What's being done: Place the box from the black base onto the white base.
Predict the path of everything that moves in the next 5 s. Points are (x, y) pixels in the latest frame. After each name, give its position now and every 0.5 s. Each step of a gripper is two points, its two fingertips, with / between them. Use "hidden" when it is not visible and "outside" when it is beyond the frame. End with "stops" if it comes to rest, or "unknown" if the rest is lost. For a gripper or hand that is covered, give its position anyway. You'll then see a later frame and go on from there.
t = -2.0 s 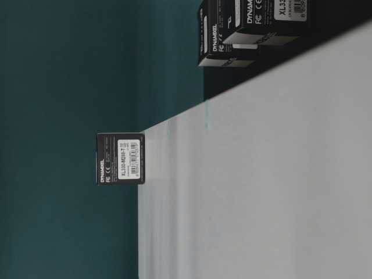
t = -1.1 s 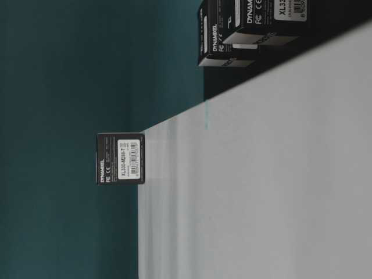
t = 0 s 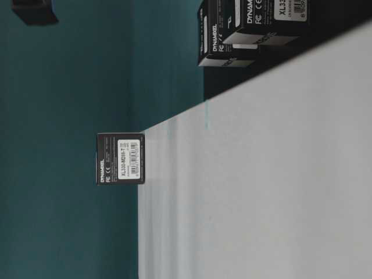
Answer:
black Dynamixel box: (230, 31) (229, 33) (228, 35) (227, 37) (190, 37) (133, 36) (78, 39) (86, 118) (99, 154) (113, 164) (121, 166)
black robot gripper: outside (239, 12)/(220, 27) (236, 31)/(220, 38) (232, 36)/(221, 43) (194, 34)/(187, 40) (136, 26)/(131, 33) (81, 22)/(78, 30) (88, 110)/(86, 113) (101, 151)/(99, 152) (115, 161)/(112, 160) (124, 163)/(121, 162)

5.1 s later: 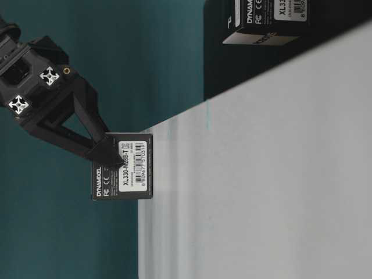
black robot gripper: (125, 163)/(122, 162) (125, 157)/(121, 157) (91, 154)/(94, 150) (52, 120)/(59, 114) (23, 47)/(30, 42) outside outside outside outside outside outside

